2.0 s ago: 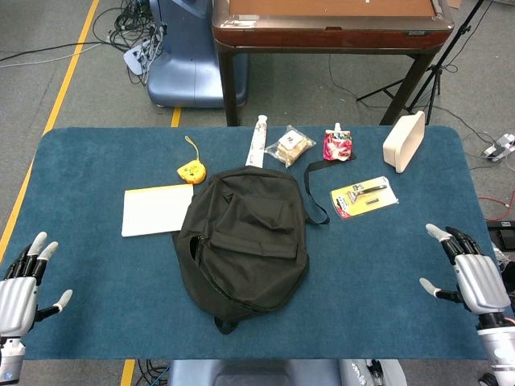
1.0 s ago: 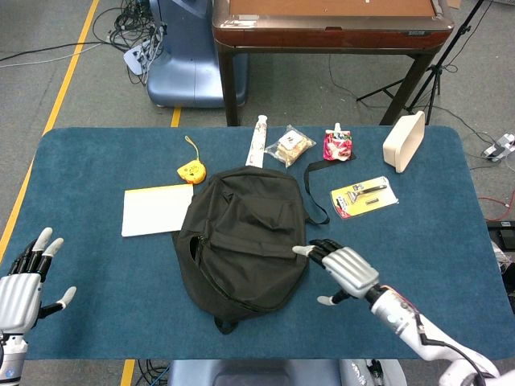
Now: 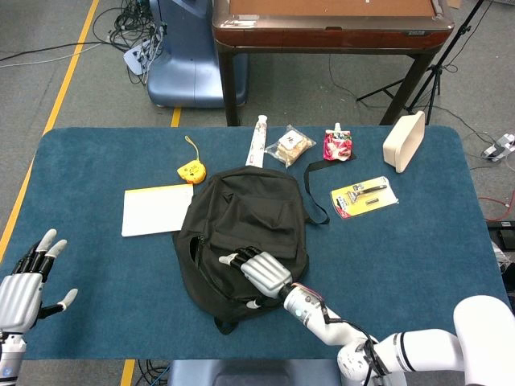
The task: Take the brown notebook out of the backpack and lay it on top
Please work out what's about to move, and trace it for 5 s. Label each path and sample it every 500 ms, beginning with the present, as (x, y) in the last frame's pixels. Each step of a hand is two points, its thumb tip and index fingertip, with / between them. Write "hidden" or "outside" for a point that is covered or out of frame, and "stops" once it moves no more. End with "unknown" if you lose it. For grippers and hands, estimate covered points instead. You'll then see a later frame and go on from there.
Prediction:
left robot hand: (76, 290)/(65, 241) (81, 289)/(72, 242) (94, 279)/(92, 240) (148, 294)/(151, 271) (196, 307)/(205, 292) (211, 305)/(225, 289) (225, 301)/(239, 283) (235, 290)/(249, 273) (232, 291)/(249, 275) (232, 301)/(257, 281) (227, 305)/(258, 279)
right robot hand: (248, 305)/(220, 259) (248, 289)/(226, 252) (250, 261)/(240, 247) (250, 246)/(243, 235) (249, 233)/(242, 222) (247, 226)/(240, 216) (246, 223)/(239, 213) (244, 223)/(236, 212) (245, 221)/(237, 210) (245, 226)/(237, 216) (249, 232)/(241, 222)

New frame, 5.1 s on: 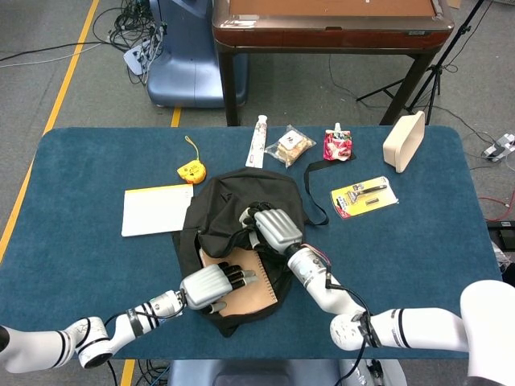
brown spiral notebook: (236, 280) (237, 281) (237, 276) (237, 269) (237, 269) (237, 265) (238, 267) stops
left robot hand: (225, 305)/(257, 278) (228, 309)/(260, 284) (226, 302)/(260, 275) (220, 284)/(250, 253) (216, 288)/(249, 262) (202, 286)/(237, 260) (201, 298)/(236, 275) (203, 298)/(235, 276) (209, 289)/(243, 264) (212, 289)/(249, 265) (216, 288)/(253, 264)

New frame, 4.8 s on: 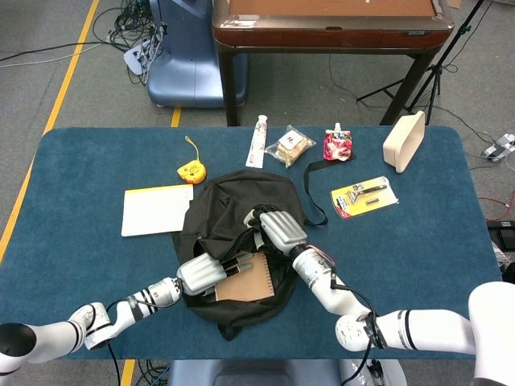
brown spiral notebook: (241, 268) (243, 266) (246, 264) (245, 266) (239, 272) (234, 276) (233, 274) (228, 265) (214, 246) (197, 217) (196, 210)
left robot hand: (215, 289)/(252, 265) (219, 286)/(254, 262) (224, 282)/(250, 264) (227, 280)/(244, 270) (231, 279)/(243, 272) (232, 275)/(240, 267) (223, 262)/(230, 254) (203, 238)/(208, 228) (175, 214)/(176, 198) (151, 199)/(150, 172) (160, 192)/(160, 165)
right robot hand: (257, 233)/(246, 224) (257, 230)/(247, 220) (259, 228)/(249, 218) (261, 224)/(251, 215) (264, 220)/(254, 210) (268, 215)/(258, 202) (274, 207)/(265, 195) (276, 208)/(268, 197) (275, 218)/(265, 204) (273, 249)/(257, 216) (294, 258)/(276, 203)

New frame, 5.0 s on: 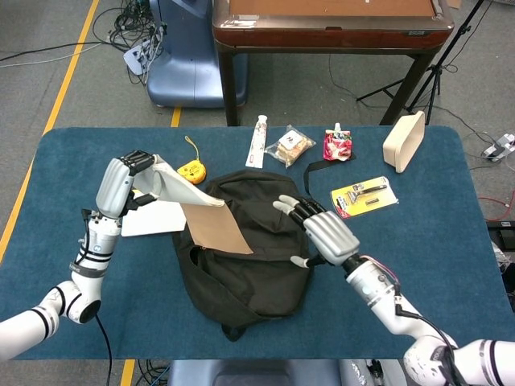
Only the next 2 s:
brown spiral notebook: (195, 209) (217, 216) (223, 218) stops
left robot hand: (158, 191)/(158, 163) (188, 206)/(195, 183) (207, 225)/(216, 189) (196, 232)/(202, 186) (149, 220)/(147, 175)
right robot hand: (292, 259)/(274, 204) (315, 250)/(304, 190) (324, 246)/(316, 185) (343, 242)/(334, 185) (369, 239)/(356, 193)

